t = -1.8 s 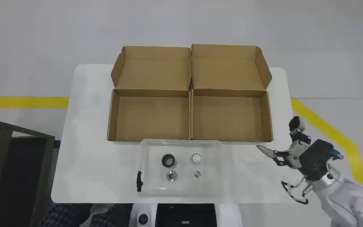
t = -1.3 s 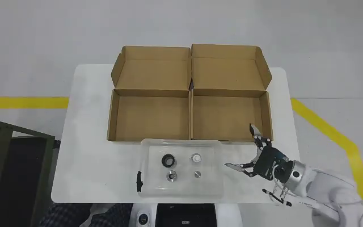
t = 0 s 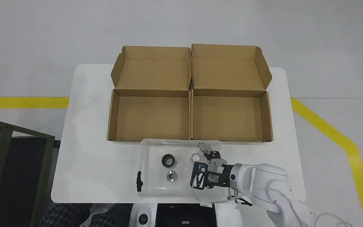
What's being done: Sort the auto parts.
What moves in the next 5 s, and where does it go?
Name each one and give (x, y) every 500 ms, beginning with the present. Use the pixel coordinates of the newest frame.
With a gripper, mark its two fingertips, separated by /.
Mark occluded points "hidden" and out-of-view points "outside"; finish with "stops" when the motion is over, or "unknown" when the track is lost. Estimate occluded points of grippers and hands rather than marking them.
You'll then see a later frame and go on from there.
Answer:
white spray bottle: (196, 158) (196, 158) hidden hidden hidden (203, 140) (216, 130) (215, 122) (211, 111) (208, 106) (206, 105)
robot's right gripper: (192, 184)/(200, 145) (191, 176)/(198, 146) (191, 167)/(195, 149) (190, 166)/(192, 155) (184, 164)/(187, 152) (200, 143)/(203, 131) (213, 133)/(216, 123) (211, 125)/(216, 115) (206, 109)/(213, 101) (202, 106)/(209, 99) (201, 105)/(207, 98)

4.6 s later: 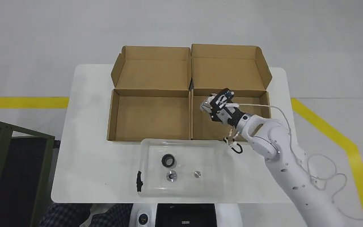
small silver-capped vial: (197, 174) (197, 174) (197, 174) (197, 174) (197, 174) hidden hidden hidden hidden hidden (194, 152)
robot's right gripper: (202, 105)/(209, 98) (200, 105)/(207, 98) (195, 118)/(216, 90) (202, 150)/(219, 110) (201, 181)/(209, 138) (197, 187)/(203, 146) (197, 188)/(201, 149) (196, 187)/(198, 156) (196, 180)/(196, 168) (189, 174)/(190, 168) (188, 154)/(190, 149)

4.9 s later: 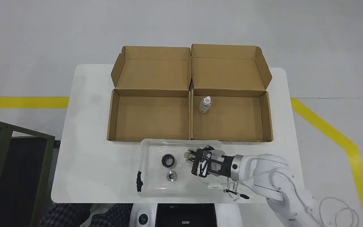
small silver-capped vial: (191, 156) (208, 137) (221, 130) (217, 126) (221, 115) hidden hidden hidden hidden (217, 115) (217, 115)
robot's right gripper: (187, 158)/(189, 153) (206, 137)/(208, 131) (216, 133)/(218, 127) (210, 129)/(213, 123) (216, 116)/(218, 112) (215, 114)/(218, 111) (211, 120)/(217, 110) (208, 124)/(225, 100) (200, 139)/(218, 107) (185, 168)/(194, 132) (175, 172)/(179, 146)

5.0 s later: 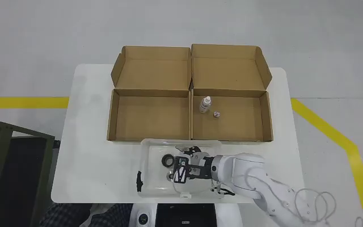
dark metal sleeve: (168, 161) (168, 161) (168, 161) (169, 160) (169, 158) (169, 156) (172, 152) (176, 148) (177, 136) (173, 119) (170, 112)
robot's right gripper: (175, 172)/(179, 146) (169, 173)/(171, 149) (166, 171)/(169, 148) (165, 170)/(167, 151) (163, 170)/(165, 153) (164, 167)/(167, 150) (170, 165)/(173, 147) (173, 162)/(177, 145) (171, 146)/(176, 129) (167, 126)/(175, 111) (165, 119)/(173, 105)

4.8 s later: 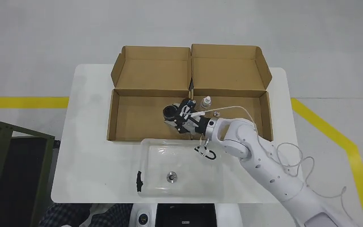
dark metal sleeve: (170, 113) (171, 109) (169, 106) (163, 107) (158, 116) (151, 128) (149, 133) stops
silver metal bushing: (172, 177) (172, 177) (172, 177) (172, 177) (172, 177) (172, 177) (172, 177) (172, 177) hidden hidden (168, 169)
robot's right gripper: (165, 122)/(173, 108) (166, 114)/(174, 101) (169, 110)/(173, 104) (161, 121)/(175, 97) (164, 162)/(176, 121) (170, 184)/(178, 140) (175, 192)/(179, 151) (174, 190)/(177, 155) (171, 188)/(172, 160) (167, 181)/(168, 171) (165, 174)/(166, 163)

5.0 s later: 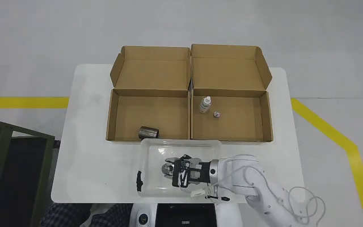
silver metal bushing: (168, 169) (181, 150) (188, 138) (186, 135) (181, 123) (173, 111) hidden hidden hidden (171, 114) (171, 114)
robot's right gripper: (165, 174)/(166, 163) (177, 150)/(181, 138) (182, 144)/(186, 132) (180, 145)/(184, 134) (174, 125)/(179, 117) (166, 115)/(171, 107) (165, 113)/(170, 106) (164, 117)/(173, 105) (159, 125)/(178, 96) (183, 135)/(207, 101) (227, 137)/(260, 110)

